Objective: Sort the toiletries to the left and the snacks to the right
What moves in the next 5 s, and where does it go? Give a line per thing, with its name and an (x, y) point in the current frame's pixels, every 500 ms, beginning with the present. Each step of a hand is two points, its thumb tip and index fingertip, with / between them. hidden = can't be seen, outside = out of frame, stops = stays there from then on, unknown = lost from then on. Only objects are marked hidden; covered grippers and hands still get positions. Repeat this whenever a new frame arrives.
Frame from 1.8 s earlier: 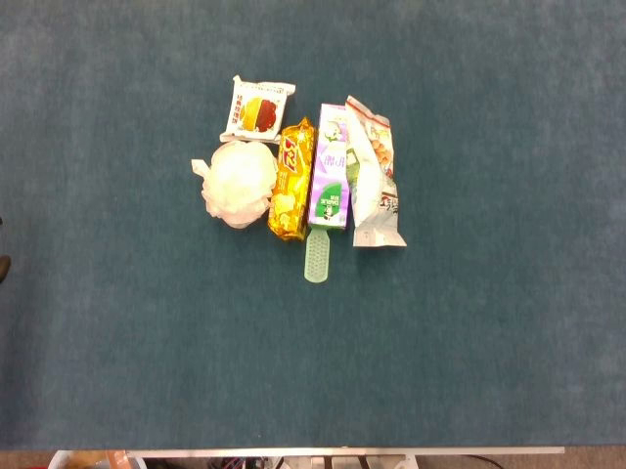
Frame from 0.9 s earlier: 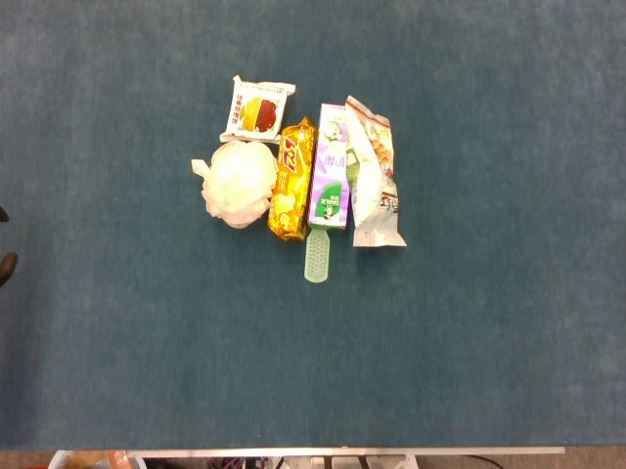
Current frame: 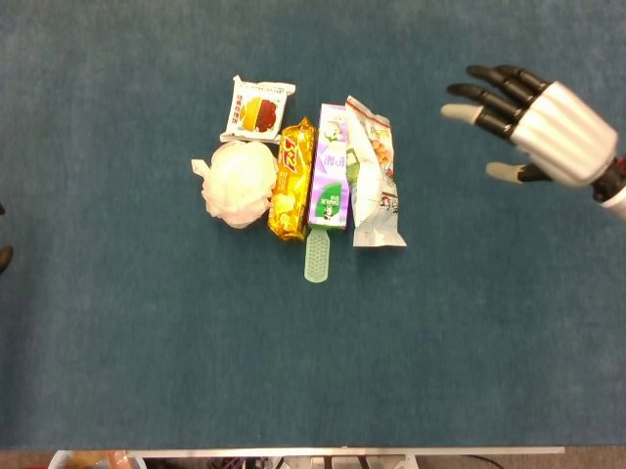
white snack bag: (375, 174) (375, 174) (375, 174) (377, 174) (383, 176) (395, 180) (431, 165) (491, 200) (517, 243) (529, 278) (529, 278)
purple toothpaste box: (332, 166) (332, 166) (332, 166) (332, 166) (335, 166) (352, 167) (363, 167) stops
left robot hand: (9, 249)/(3, 211) outside outside outside outside outside outside (7, 251)/(0, 214) (12, 251)/(5, 213) (18, 247)/(11, 210) (47, 234)/(42, 190)
right robot hand: (489, 169)/(444, 110) (441, 185)/(377, 143) (410, 198)/(332, 167) (404, 204)/(326, 171) (403, 203)/(335, 169) (406, 198)/(358, 168) (438, 185)/(395, 155) (502, 224)/(457, 194) (539, 268)/(479, 226) (560, 290)/(487, 236) (549, 223)/(492, 160)

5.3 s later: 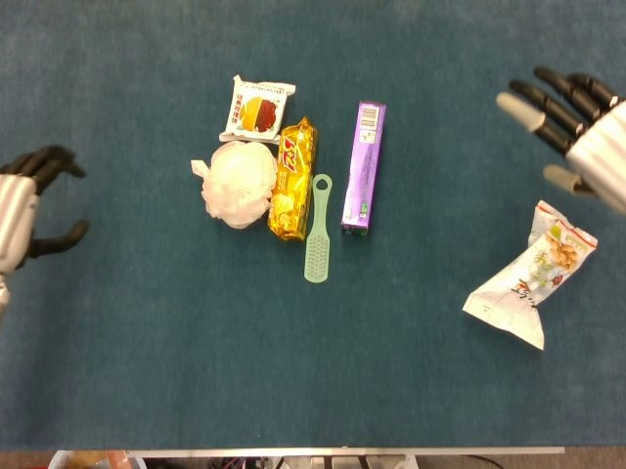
pale pink bath pouf: (239, 183) (239, 183) (240, 184) (241, 187) (236, 189) (212, 194) (148, 199) (85, 220) (85, 237) (94, 242) (96, 243)
left robot hand: (84, 225)/(82, 174) (186, 224)/(201, 143) (233, 229)/(255, 155) (249, 224)/(272, 162) (251, 211)/(268, 166) (230, 205)/(230, 177) (165, 200)/(154, 185) (102, 215)/(91, 202) (101, 238)/(104, 191) (124, 235)/(130, 139) (170, 213)/(172, 133)
right robot hand: (546, 172)/(500, 99) (547, 94)/(518, 0) (580, 64)/(571, 0) (585, 67)/(578, 0) (578, 79)/(569, 0) (579, 83)/(570, 0) (583, 84)/(576, 0) (588, 84)/(582, 0) (584, 85)/(577, 0) (583, 86)/(577, 0) (563, 70)/(561, 0)

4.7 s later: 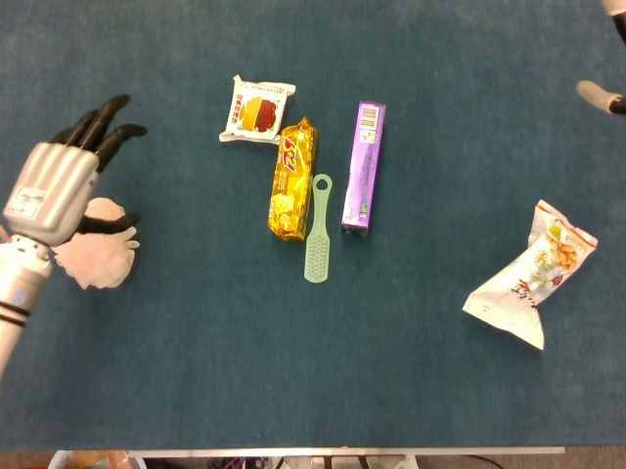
gold biscuit pack: (291, 180) (291, 180) (291, 180) (291, 180) (291, 180) (284, 176) (277, 174) (281, 174) (303, 171) (347, 186) (373, 220)
left robot hand: (138, 217)/(145, 131) (192, 211)/(191, 134) (240, 182)/(218, 123) (270, 176)/(240, 122) (314, 200)/(289, 144) (305, 197)/(281, 139) (295, 193)/(280, 139) (291, 191)/(290, 143) (309, 190)/(310, 143) (346, 210)/(354, 161) (370, 243)/(383, 194)
right robot hand: (580, 87)/(573, 0) (552, 59)/(553, 0) (565, 53)/(567, 0) (593, 32)/(592, 0) outside outside outside outside outside outside outside

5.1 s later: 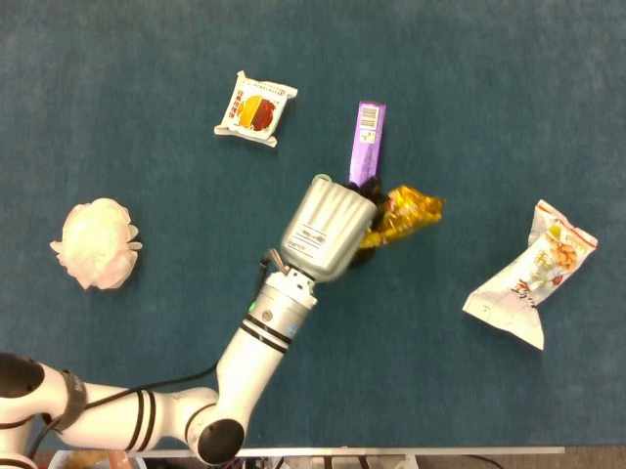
gold biscuit pack: (377, 228) (385, 247) (390, 261) (386, 266) stops
left robot hand: (374, 250)/(387, 201) (383, 269)/(398, 222) (388, 283)/(407, 236) (381, 288)/(407, 233) (338, 255)/(362, 200) (175, 175)/(178, 123) outside outside outside outside outside
right robot hand: outside outside outside outside outside (609, 115)/(624, 47) (456, 198)/(434, 140) (355, 242)/(318, 197) (337, 272)/(292, 236) (363, 286)/(318, 258) (371, 284)/(329, 256)

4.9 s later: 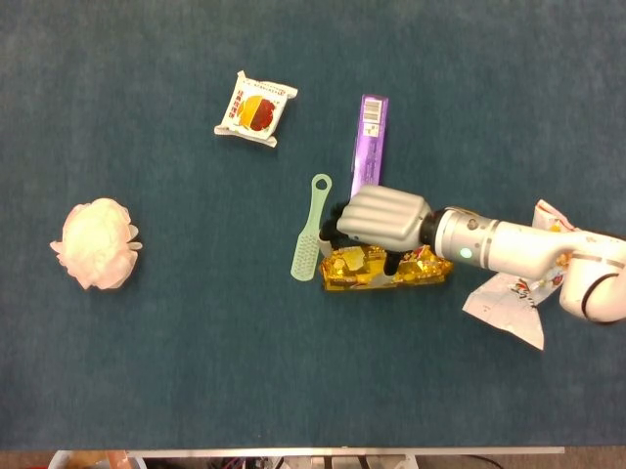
white snack bag: (529, 278) (529, 278) (529, 278) (529, 278) (529, 278) (538, 284) (541, 287) stops
gold biscuit pack: (385, 267) (386, 266) (386, 261) (383, 251) (407, 228) (468, 239) (463, 244) (448, 245) stops
purple toothpaste box: (367, 160) (366, 150) (365, 145) stops
left robot hand: outside outside outside outside outside outside outside outside (88, 168)/(76, 119) (167, 186)/(167, 139) (261, 198)/(268, 152)
right robot hand: (371, 284)/(329, 256) (374, 285)/(331, 257) (373, 281)/(332, 253) (370, 268)/(333, 239) (406, 238)/(379, 206) (473, 246)/(452, 211) (505, 260)/(478, 219) (517, 249)/(488, 203) (527, 150)/(513, 94) (570, 63)/(564, 23) outside

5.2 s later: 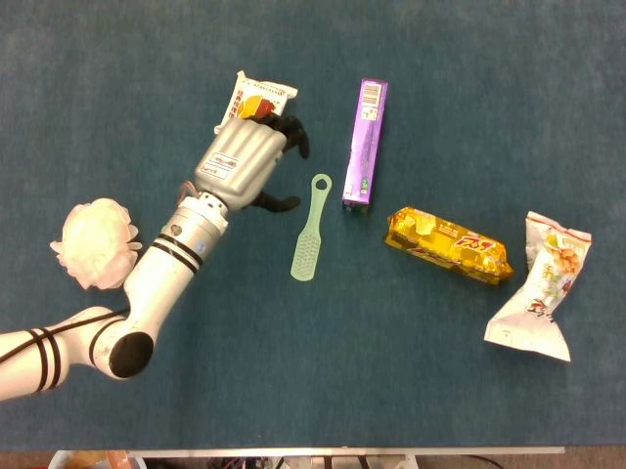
purple toothpaste box: (365, 145) (365, 145) (364, 144) (362, 144) (365, 145) (365, 145) (324, 125) (318, 126) stops
light green brush: (311, 229) (311, 229) (311, 229) (311, 229) (311, 229) (311, 229) (290, 229) stops
left robot hand: (297, 200)/(305, 154) (353, 234)/(377, 193) (372, 241)/(394, 202) (381, 245)/(404, 208) (397, 258)/(423, 219) (392, 252)/(415, 215) (341, 230)/(359, 193) (342, 240)/(361, 202) (330, 185)/(349, 138) (305, 138)/(312, 102) (331, 145)/(317, 101)

